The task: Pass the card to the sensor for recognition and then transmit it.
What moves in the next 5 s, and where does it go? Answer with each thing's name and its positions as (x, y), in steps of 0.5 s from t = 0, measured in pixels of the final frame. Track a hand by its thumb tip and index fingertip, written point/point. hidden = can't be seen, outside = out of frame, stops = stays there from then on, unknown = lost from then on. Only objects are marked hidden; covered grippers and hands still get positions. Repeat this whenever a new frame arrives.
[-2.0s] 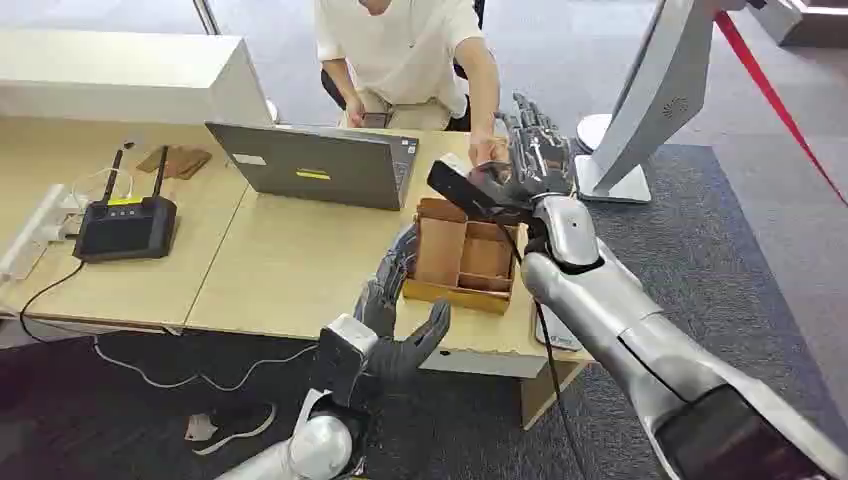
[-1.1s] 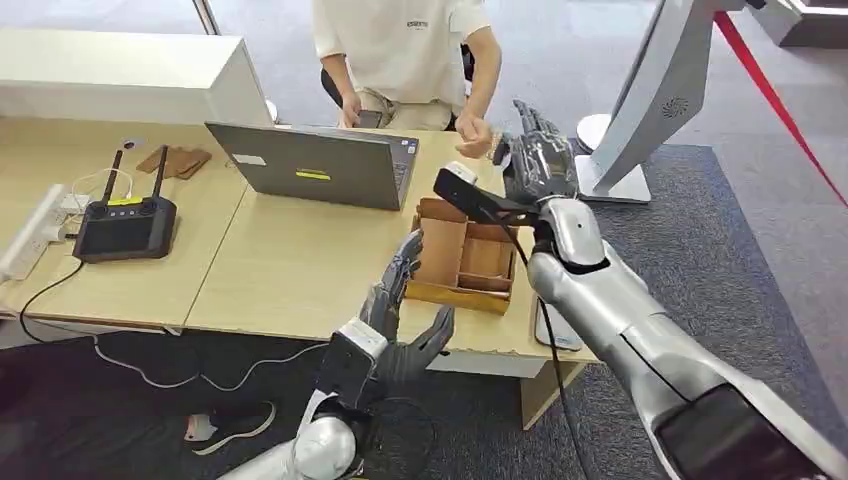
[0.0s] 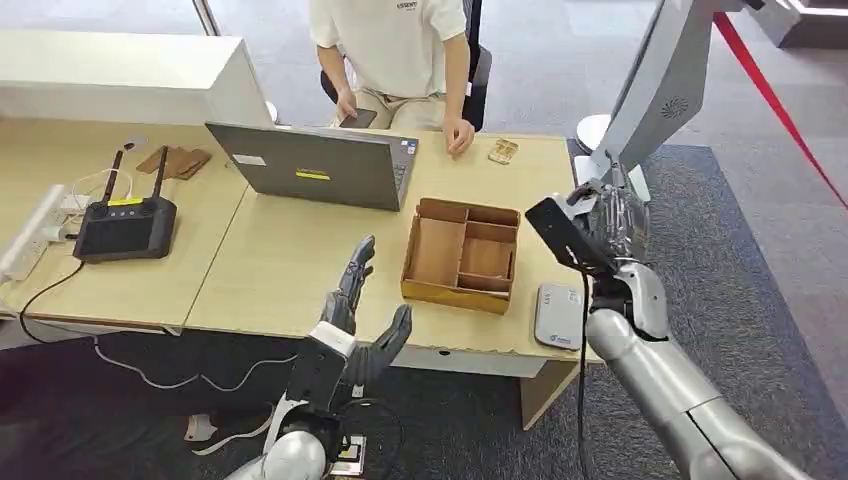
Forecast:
small white card: (584, 204) (591, 206) (579, 233) (572, 264) (569, 298) (571, 307) (571, 308) (576, 256) (591, 159) (566, 150) (541, 141)
left robot hand: (405, 308)/(371, 237) (403, 305)/(370, 236) (403, 302)/(368, 233) (401, 301)/(366, 232) (399, 300)/(365, 232) (399, 300)/(364, 232) (399, 300)/(364, 232) (399, 298)/(364, 229) (401, 297)/(366, 229) (417, 296)/(385, 227) (434, 295)/(404, 224)
right robot hand: (584, 212)/(571, 200) (591, 214)/(578, 202) (581, 241)/(568, 229) (576, 271)/(564, 259) (574, 303)/(564, 292) (576, 311)/(567, 302) (576, 312)/(567, 302) (578, 263)/(567, 251) (591, 166)/(578, 151) (568, 156)/(556, 144) (546, 147)/(535, 137)
human hand on the right: (449, 142)/(453, 156) (449, 141)/(452, 154) (449, 139)/(454, 151) (449, 138)/(454, 150) (449, 138)/(454, 150) (449, 138)/(454, 150) (449, 138)/(454, 150) (449, 138)/(454, 150) (452, 141)/(458, 151) (477, 136)/(487, 144) (501, 132)/(516, 137)

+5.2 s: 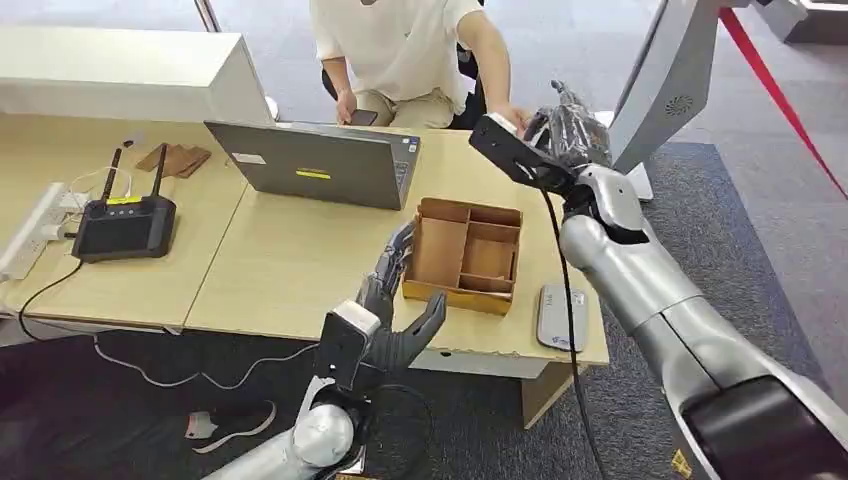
small white card: (531, 138) hidden hidden (456, 147) stops
left robot hand: (440, 294)/(412, 223) (454, 296)/(427, 223) (455, 304)/(428, 230) (436, 311)/(407, 236) (382, 297)/(339, 224) (351, 282)/(304, 212) (358, 279)/(312, 209) (365, 276)/(320, 206) (372, 274)/(327, 205) (376, 277)/(331, 207) (376, 282)/(333, 212)
right robot hand: (537, 143)/(526, 134) (524, 143)/(526, 118) (511, 156)/(539, 111) (497, 185)/(552, 119) (477, 243)/(521, 160) (459, 287)/(475, 201) (462, 297)/(478, 212) (464, 306)/(481, 223) (468, 314)/(485, 233) (474, 314)/(493, 239) (469, 317)/(488, 241)
human hand on the right: (511, 130)/(527, 134) (475, 128)/(476, 140) (458, 133)/(458, 145) (454, 141)/(460, 150) stops

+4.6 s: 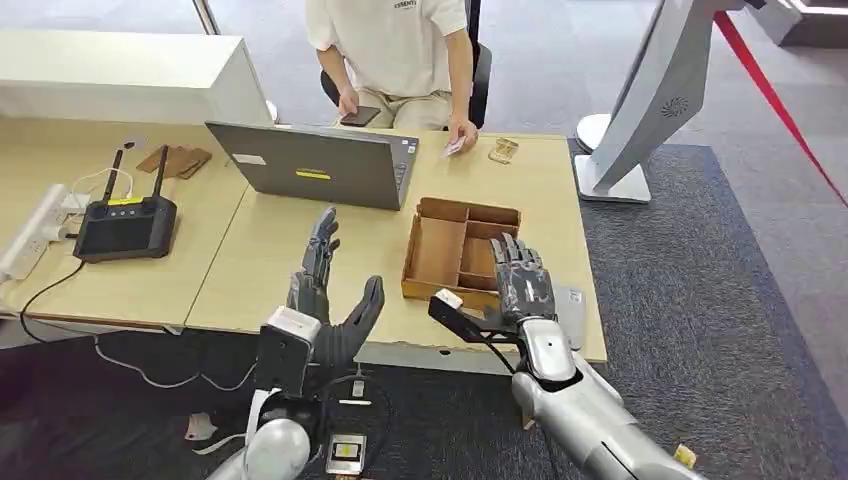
thin brown card: (484, 281) (484, 281) (484, 281) (484, 281) (484, 281) (484, 281) (482, 281) (481, 281) (481, 281) (482, 269) (495, 205)
right robot hand: (476, 316)/(494, 240) (468, 317)/(486, 241) (466, 314)/(478, 241) (466, 313)/(476, 241) (468, 313)/(477, 242) (470, 313)/(478, 242) (475, 300)/(481, 253) (481, 283)/(484, 267) (482, 285)/(485, 268) (484, 272)/(485, 255) (501, 204)/(497, 186)
human hand on the right: (453, 139)/(460, 149) (453, 139)/(460, 149) (452, 139)/(460, 149) (452, 131)/(457, 145) (446, 132)/(453, 142) (441, 133)/(449, 139) (439, 134)/(448, 138) (439, 134)/(448, 138) (439, 131)/(449, 138) (446, 123)/(459, 146) (474, 140)/(483, 173)

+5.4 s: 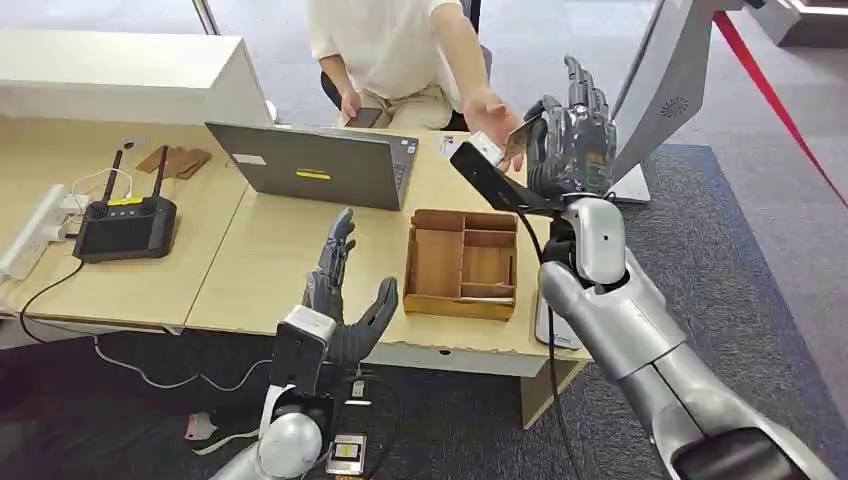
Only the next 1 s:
thin brown card: (523, 135) (527, 118) (511, 139)
left robot hand: (391, 278)/(348, 208) (409, 270)/(372, 199) (436, 277)/(401, 203)
right robot hand: (533, 134)/(529, 115) (535, 115)/(533, 95) (519, 149)/(525, 95)
human hand on the right: (513, 122)/(510, 160) (507, 119)/(518, 141) (506, 130)/(523, 143)

